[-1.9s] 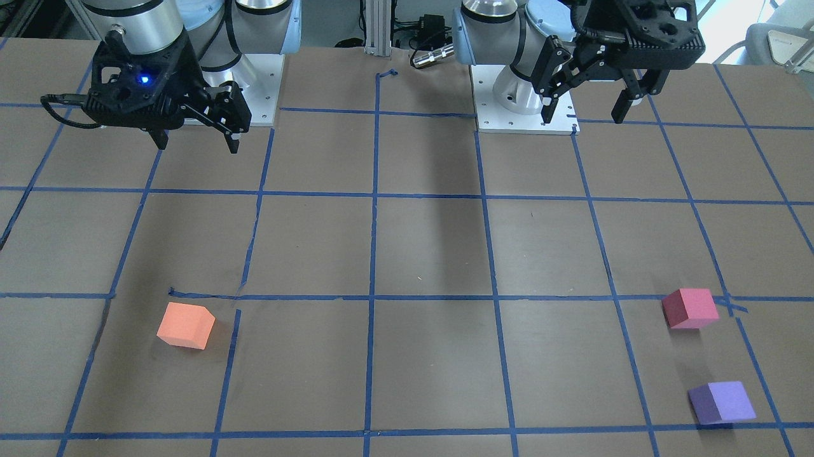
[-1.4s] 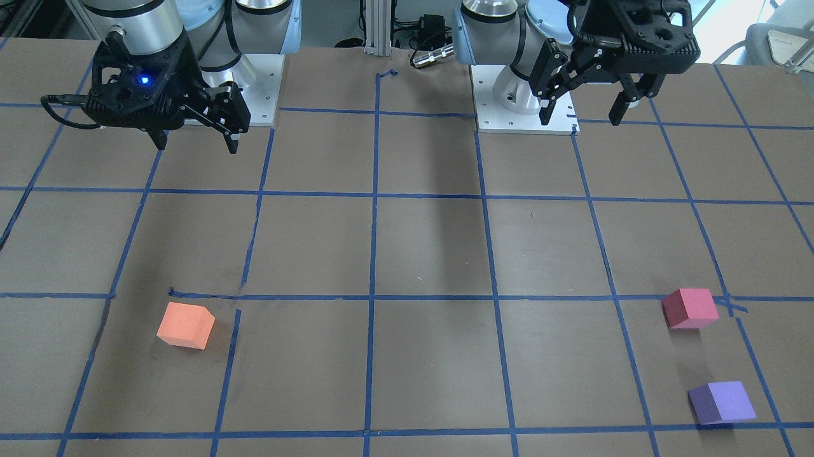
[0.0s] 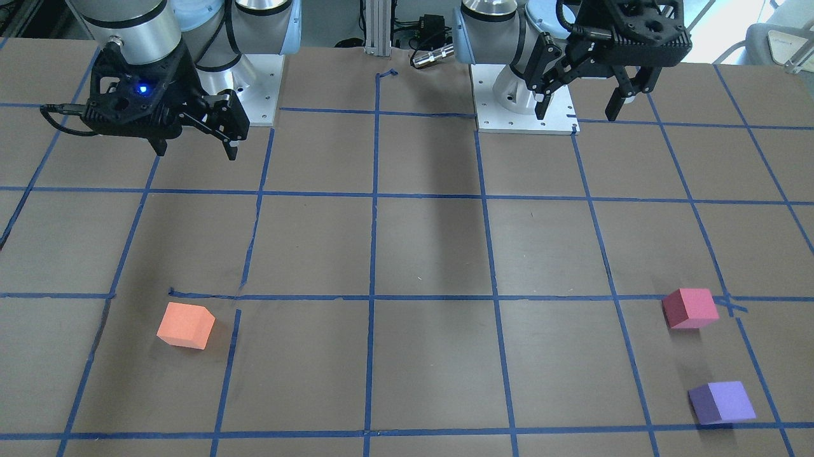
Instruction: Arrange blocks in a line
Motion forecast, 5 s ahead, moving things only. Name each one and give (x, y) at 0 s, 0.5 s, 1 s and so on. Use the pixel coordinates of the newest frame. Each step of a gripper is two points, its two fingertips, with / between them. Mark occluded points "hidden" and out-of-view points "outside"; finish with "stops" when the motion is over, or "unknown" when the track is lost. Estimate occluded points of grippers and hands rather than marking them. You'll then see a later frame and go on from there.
orange block: (186, 326) (186, 326) (186, 326) (186, 326) (186, 326) (186, 326) (186, 326) (186, 326) (187, 325) (215, 327) (282, 332)
robot's left gripper: (605, 118)/(541, 117) (611, 111)/(546, 110) (611, 105)/(546, 104) (610, 101)/(545, 101) (609, 100)/(544, 98) (609, 98)/(544, 97) (609, 98)/(545, 98) (609, 99)/(545, 99) stops
robot's right gripper: (231, 156)/(166, 152) (221, 161)/(156, 155) (212, 180)/(149, 174) (208, 223)/(147, 218) (210, 279)/(151, 274) (197, 308)/(143, 300) (202, 326)/(151, 319) (208, 329)/(159, 322) (209, 325)/(170, 320) (214, 321)/(182, 317) (284, 321)/(249, 320)

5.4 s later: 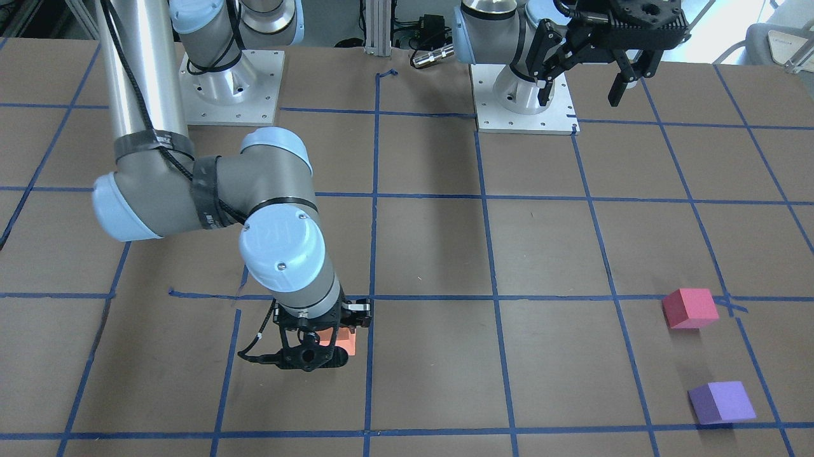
orange block: (337, 336) (369, 339) (390, 343) (397, 345) stops
robot's left gripper: (608, 105)/(543, 104) (608, 104)/(544, 103) (608, 102)/(543, 101) (608, 100)/(544, 99) (608, 100)/(544, 100) (606, 106)/(542, 105) (576, 150)/(513, 149) (495, 239)/(435, 241) (439, 292)/(386, 295) (421, 320)/(370, 320) (417, 341)/(366, 338)
robot's right gripper: (350, 327)/(316, 328) (394, 331)/(363, 331) (406, 335)/(375, 336) (420, 339)/(377, 340) (412, 320)/(358, 322) (329, 284)/(266, 287) (211, 237)/(144, 242) (186, 189)/(117, 190) (208, 191)/(140, 186) stops

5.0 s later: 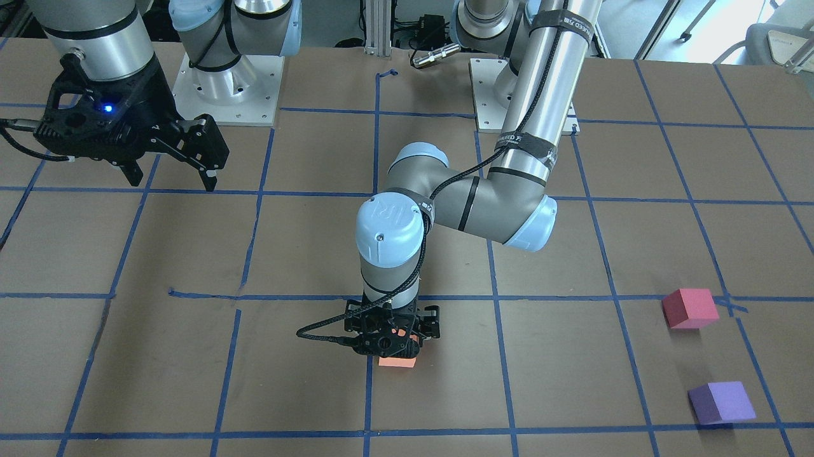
orange block: (397, 345) (397, 345) (397, 345) (402, 345) (427, 343) (487, 344) (639, 351) (704, 340) (745, 332) (734, 344) (725, 347)
robot's left gripper: (417, 341)/(366, 337) (421, 346)/(372, 340) (425, 347)/(377, 341) (424, 347)/(380, 344) (418, 347)/(388, 346) (488, 354)/(456, 354) (639, 347)/(608, 353) (736, 330)/(708, 335) (748, 328)/(720, 332) (738, 345)/(709, 343) (727, 349)/(698, 347)
robot's right gripper: (210, 187)/(142, 182) (208, 188)/(139, 182) (205, 193)/(135, 186) (203, 201)/(135, 192) (200, 214)/(132, 204) stops

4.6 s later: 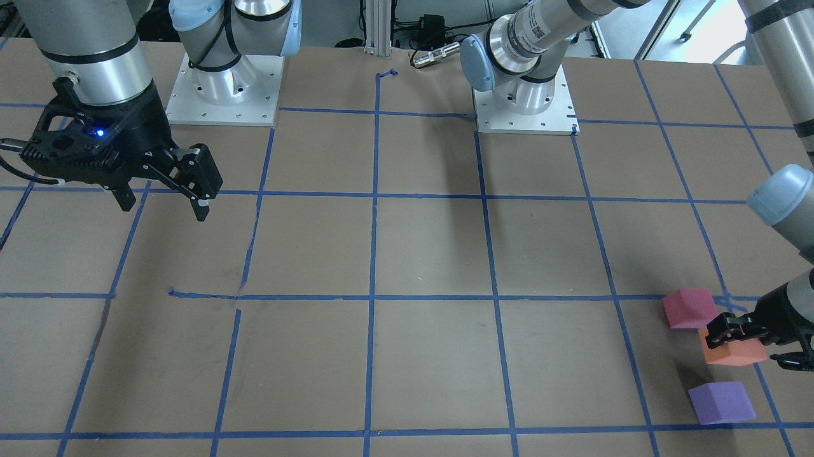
orange block: (733, 345) (723, 347) (719, 349) (719, 351) (721, 353) (717, 354) (712, 355) stops
robot's left gripper: (737, 346)/(709, 344) (725, 349)/(696, 347) (725, 348)/(695, 349) (724, 348)/(696, 350) (726, 353)/(697, 352) (723, 356)/(694, 355) (718, 360)/(690, 360) (711, 359)/(684, 358) (733, 361)/(686, 358) (729, 351)/(680, 349) (726, 268)/(674, 265)
robot's right gripper: (202, 217)/(133, 208) (202, 217)/(134, 208) (201, 216)/(133, 207) (200, 213)/(131, 204) (199, 215)/(130, 205) (199, 215)/(130, 206) (195, 213)/(125, 203) (189, 215)/(118, 205) stops

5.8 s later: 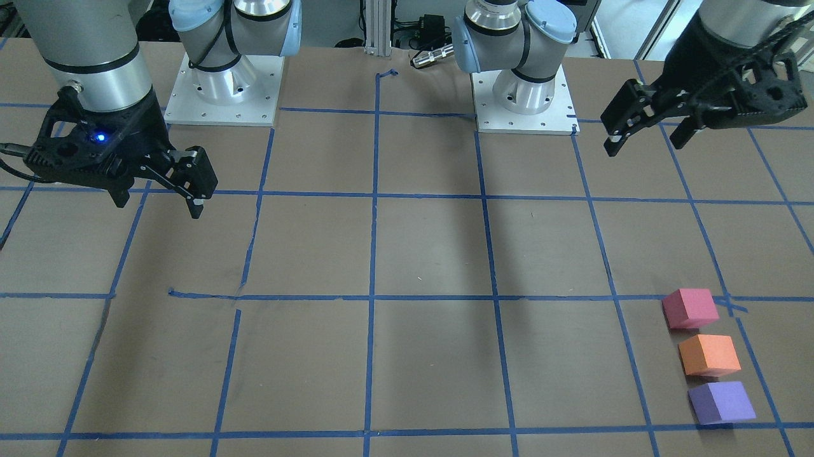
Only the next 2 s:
robot's left gripper: (670, 144)/(610, 149) (568, 149)/(504, 160) (541, 153)/(477, 155) (565, 144)/(502, 146) (571, 139)/(508, 140)
robot's right gripper: (196, 214)/(127, 203) (204, 197)/(137, 189) (219, 160)/(153, 155) (220, 129)/(155, 125) (219, 130)/(155, 126)

